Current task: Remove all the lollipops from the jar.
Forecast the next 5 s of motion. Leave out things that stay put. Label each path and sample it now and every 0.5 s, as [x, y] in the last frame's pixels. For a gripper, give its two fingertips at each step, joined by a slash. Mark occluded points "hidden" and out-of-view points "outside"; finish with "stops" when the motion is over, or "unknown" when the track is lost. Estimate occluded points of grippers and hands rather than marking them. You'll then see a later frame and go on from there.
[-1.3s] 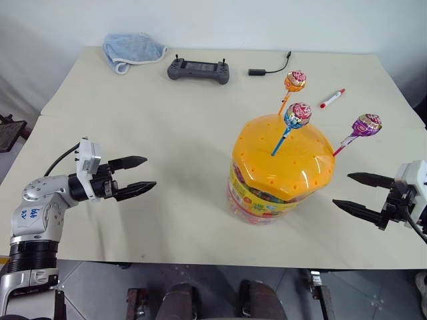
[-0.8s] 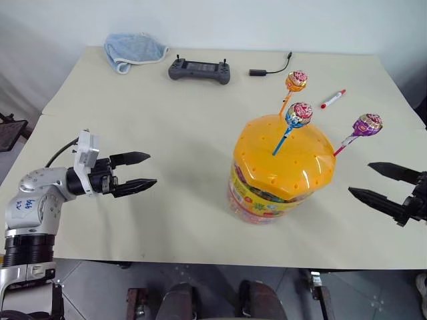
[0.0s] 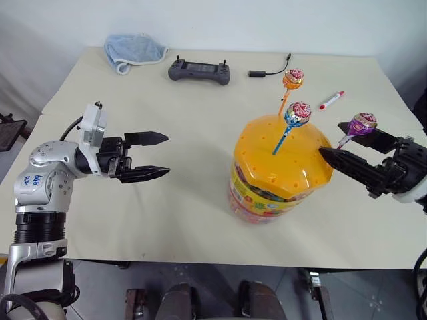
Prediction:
purple lollipop: [357, 130] [374, 114] [401, 105] [403, 150] [392, 183] [388, 187] [388, 187] [388, 187] [388, 187] [387, 187] [381, 184]
blue lollipop: [294, 123] [298, 125] [303, 127] [305, 127] [305, 126] [306, 126] [306, 126] [314, 115] [356, 57] [400, 70] [393, 146]
left gripper: [169, 138]/[170, 169] [171, 138]/[172, 170] [170, 135]/[172, 168] [168, 131]/[169, 166] [167, 123]/[167, 160] [168, 116]/[167, 154] [171, 116]/[168, 154] [171, 115]/[168, 153] [172, 115]/[168, 154] [171, 117]/[168, 155] [170, 121]/[170, 159]
right gripper: [337, 125]/[319, 149] [340, 109]/[335, 116] [373, 105]/[371, 107] [388, 151]/[386, 153] [388, 177]/[374, 181] [377, 150]/[354, 167] [326, 116]/[312, 154] [278, 113]/[274, 147] [314, 52]/[311, 69] [366, 67]/[363, 71] [377, 143]/[375, 145]

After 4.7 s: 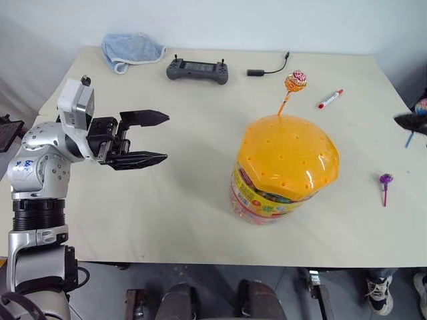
purple lollipop: [386, 186] [378, 183] [392, 187] [394, 188] [396, 189] [392, 188] [392, 188] [397, 191] [393, 187] [395, 189] [396, 190]
blue lollipop: [419, 117] [376, 165] [354, 139] [354, 140] [354, 141] [353, 140] [353, 140] [358, 142] [353, 140] [355, 141] [357, 142]
orange lollipop: [293, 88] [283, 87] [285, 87] [288, 88] [292, 88] [288, 86] [286, 75] [376, 69] [414, 175] hidden hidden
left gripper: [169, 118]/[167, 156] [171, 123]/[171, 161] [172, 125]/[172, 163] [172, 118]/[171, 156] [173, 111]/[170, 150] [159, 115]/[159, 153] [149, 110]/[151, 150] [161, 119]/[155, 161] [175, 127]/[165, 169] [176, 131]/[171, 169] [177, 135]/[177, 169]
right gripper: [396, 117]/[394, 119] [365, 159]/[363, 161] [376, 158]/[349, 161] [337, 124]/[319, 140] [299, 89]/[290, 119] [267, 88]/[262, 106] [262, 77]/[260, 82] [350, 71]/[348, 74] [398, 175]/[396, 177] [388, 176]/[379, 181] [379, 178]/[362, 184]

